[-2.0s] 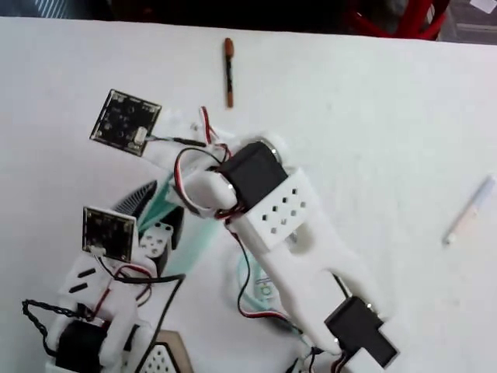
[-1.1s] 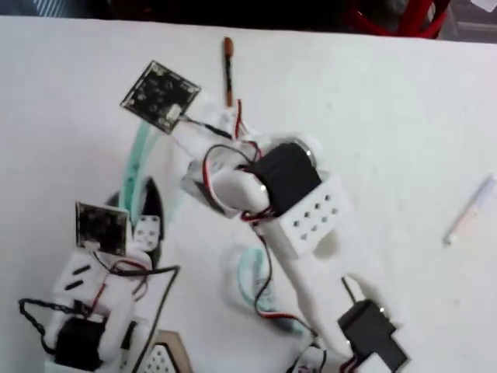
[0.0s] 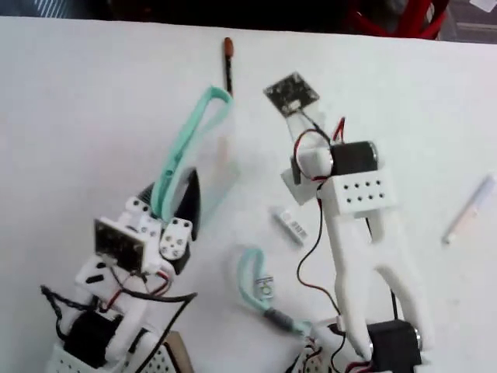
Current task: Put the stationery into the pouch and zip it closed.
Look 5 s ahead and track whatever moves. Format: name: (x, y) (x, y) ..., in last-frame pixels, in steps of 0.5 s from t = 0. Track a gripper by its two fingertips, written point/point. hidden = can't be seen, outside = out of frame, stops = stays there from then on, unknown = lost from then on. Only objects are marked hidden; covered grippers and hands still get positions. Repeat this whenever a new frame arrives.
clear pouch with teal zipper: (196, 163) (185, 165) (174, 166) (173, 166) (191, 178) (207, 190) (201, 197) (195, 205) (196, 204) (196, 206) (197, 202)
white and blue eraser: (291, 226) (291, 226) (291, 226) (282, 164) (260, 107) (237, 99) (213, 110) (198, 115) (212, 131) (202, 138) (214, 160)
orange pen: (221, 166) (207, 164) (192, 162) (191, 163) (213, 179) (234, 196) (231, 198) hidden hidden hidden hidden
left gripper: (170, 176)/(195, 168) (159, 174)/(182, 166) (148, 173)/(169, 165) (148, 173)/(169, 165) (166, 184)/(189, 178) (182, 194)/(207, 189) (171, 193)/(210, 190) (162, 190)/(218, 194) stops
right gripper: (296, 164)/(322, 152) (284, 190)/(308, 179) (273, 216)/(295, 207) (270, 164)/(289, 155) (246, 108)/(270, 101) (222, 96)/(248, 91) (201, 109)/(223, 102) (185, 121)/(208, 111) (189, 145)/(223, 133) (196, 149)/(217, 136) (214, 145)/(244, 127)

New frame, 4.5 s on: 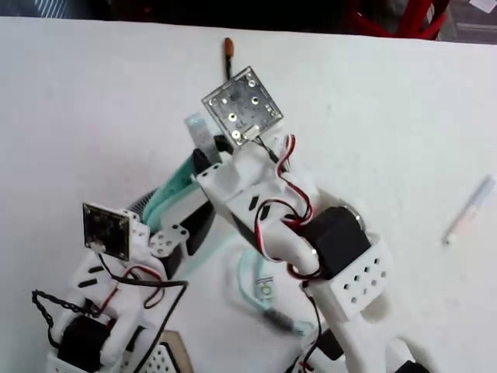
clear pouch with teal zipper: (196, 206) (197, 202) (198, 198) (199, 194) (187, 186) (176, 178) (165, 169) (178, 170) (192, 171) (201, 172) (205, 173)
white and blue eraser: (202, 138) (214, 160) (226, 182) (238, 204) (251, 228) (265, 253) (278, 278) hidden hidden hidden hidden
orange pen: hidden hidden hidden (226, 186) (210, 184) (195, 182) (179, 180) (195, 177) (210, 174) (220, 173) (221, 176)
left gripper: (162, 188)/(217, 195) (162, 188)/(217, 194) (163, 187)/(218, 193) (163, 186)/(219, 192) (156, 184)/(200, 184) (148, 181)/(180, 177) (141, 179)/(161, 169) (153, 179)/(175, 171) (165, 180)/(189, 172) (174, 180)/(200, 173) (179, 181)/(204, 174)
right gripper: (196, 149)/(217, 136) (214, 145)/(244, 127) (231, 141)/(270, 119) (248, 137)/(296, 110) (258, 185)/(293, 162) (268, 233)/(290, 214) (277, 281)/(287, 266) (287, 248)/(300, 233) (298, 214)/(314, 201) (292, 177)/(310, 167) (261, 137)/(282, 130)

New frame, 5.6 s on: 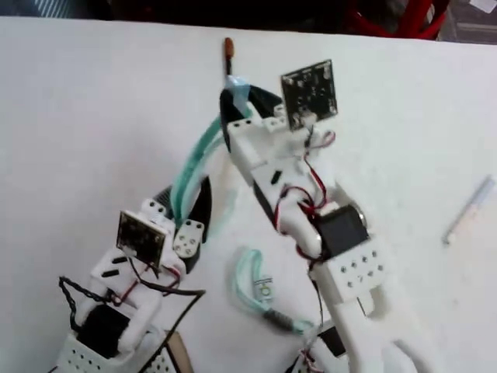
clear pouch with teal zipper: (210, 175) (206, 182) (202, 189) (195, 186) (191, 183) (190, 182) (190, 182) (191, 183) (190, 183) (190, 183) (201, 190)
white and blue eraser: (238, 95) hidden hidden (224, 199) (224, 198) (223, 197) (223, 196) (223, 196) (224, 198) stops
pastel blue and pink pen: (470, 210) (470, 210) (470, 210) hidden hidden hidden hidden (363, 119) (242, 113) (184, 63) (198, 67)
orange pen: (223, 179) hidden hidden (211, 185) (211, 185) (210, 184) (210, 183) (211, 183) (212, 185) (211, 185) (222, 191)
left gripper: (185, 181)/(209, 175) (177, 185)/(213, 187) (170, 189)/(217, 199) (164, 189)/(207, 190) (161, 186)/(200, 179) (159, 184)/(199, 176) (159, 184)/(199, 176) (160, 182)/(208, 180) (161, 183)/(211, 182) (162, 183)/(211, 183) (180, 178)/(215, 184)
right gripper: (225, 89)/(248, 85) (210, 114)/(244, 102) (196, 140)/(239, 119) (337, 137)/(377, 130) (451, 166)/(484, 175) (472, 187)/(492, 197) (452, 139)/(465, 145) (377, 86)/(392, 88) (221, 68)/(240, 63) (166, 13)/(189, 12) (180, 14)/(199, 11)

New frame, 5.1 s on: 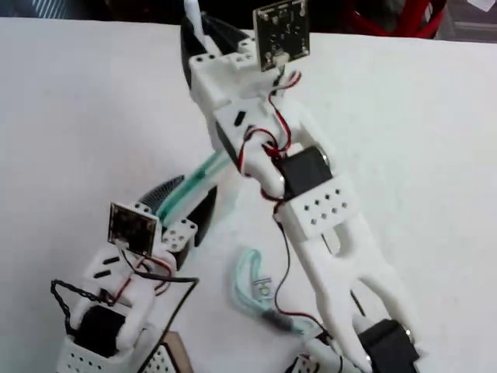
clear pouch with teal zipper: (204, 191) (201, 186) (198, 182) (203, 174) (222, 163) (241, 152) (314, 134) (319, 142) (320, 144) (318, 149) (317, 145)
orange pen: (225, 192) hidden hidden hidden hidden (248, 159) (325, 142) (332, 143) (336, 135) (335, 141) (331, 135)
left gripper: (184, 176)/(217, 185) (177, 178)/(213, 186) (170, 180)/(210, 188) (159, 179)/(204, 187) (142, 176)/(193, 184) (124, 172)/(182, 180) (140, 115)/(189, 120) (188, 86)/(219, 86) (208, 96)/(236, 96) (217, 97)/(233, 99) (220, 93)/(232, 96)
right gripper: (185, 17)/(203, 13) (188, 58)/(216, 49) (190, 100)/(230, 84) (208, 120)/(248, 103) (248, 109)/(272, 98) (287, 98)/(297, 92) (358, 99)/(367, 95) (360, 100)/(369, 97) (358, 100)/(367, 97) (358, 112)/(367, 109) (352, 104)/(361, 101)

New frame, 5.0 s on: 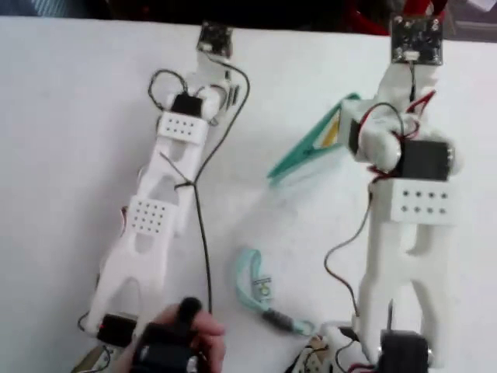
clear pouch with teal zipper: (317, 145) (316, 145) (316, 145) (316, 145) (303, 148) (282, 154) (275, 158) (280, 157) (284, 155) stops
brown and black marker: hidden hidden (240, 82) (228, 98) hidden (144, 7) (214, 26) (227, 73) (241, 121) (248, 166) (268, 148)
orange pen: (331, 135) (326, 139) (323, 141) (323, 141) (311, 144) (290, 150) (280, 153) (286, 152) (291, 152) hidden hidden
left gripper: (220, 93)/(232, 96) (225, 94)/(235, 97) (225, 100)/(234, 104) (181, 95)/(191, 99) (121, 53)/(134, 58) (122, 47)/(137, 53) (177, 74)/(191, 81) (182, 124)/(195, 132) (187, 174)/(199, 183) (207, 188)/(215, 198) (228, 164)/(236, 175)
right gripper: (352, 104)/(361, 101) (351, 103)/(360, 100) (350, 102)/(360, 99) (350, 101)/(360, 98) (334, 104)/(344, 101) (308, 109)/(318, 106) (303, 111)/(312, 108) (310, 111)/(320, 108) (318, 110)/(327, 107) (322, 111)/(331, 108) (327, 110)/(336, 106)

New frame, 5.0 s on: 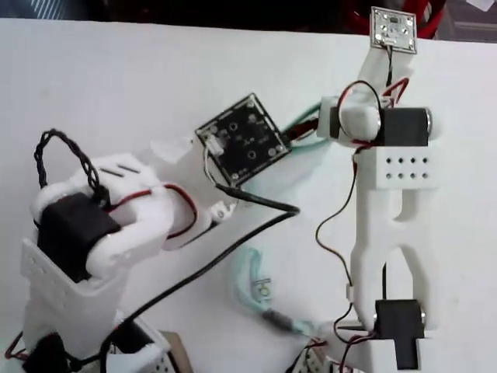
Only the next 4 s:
clear pouch with teal zipper: (287, 157) (285, 157) (286, 154) (286, 154) (285, 155) (285, 155) (284, 155) (273, 161) (259, 170)
brown and black marker: (268, 148) (287, 152) (286, 156) (286, 156) hidden hidden hidden hidden hidden
left gripper: (228, 164)/(236, 175) (282, 129)/(317, 153) (196, 185)/(203, 192) (245, 183)/(259, 198) (259, 132)/(267, 139) (256, 152)/(269, 172) (248, 158)/(268, 175) (240, 161)/(260, 172) (231, 165)/(250, 170)
right gripper: (327, 110)/(336, 106) (322, 111)/(332, 108) (325, 109)/(334, 106) (324, 109)/(333, 106) (324, 109)/(333, 106) (324, 109)/(333, 106) (324, 109)/(333, 106) (313, 115)/(322, 112) (299, 123)/(308, 120)

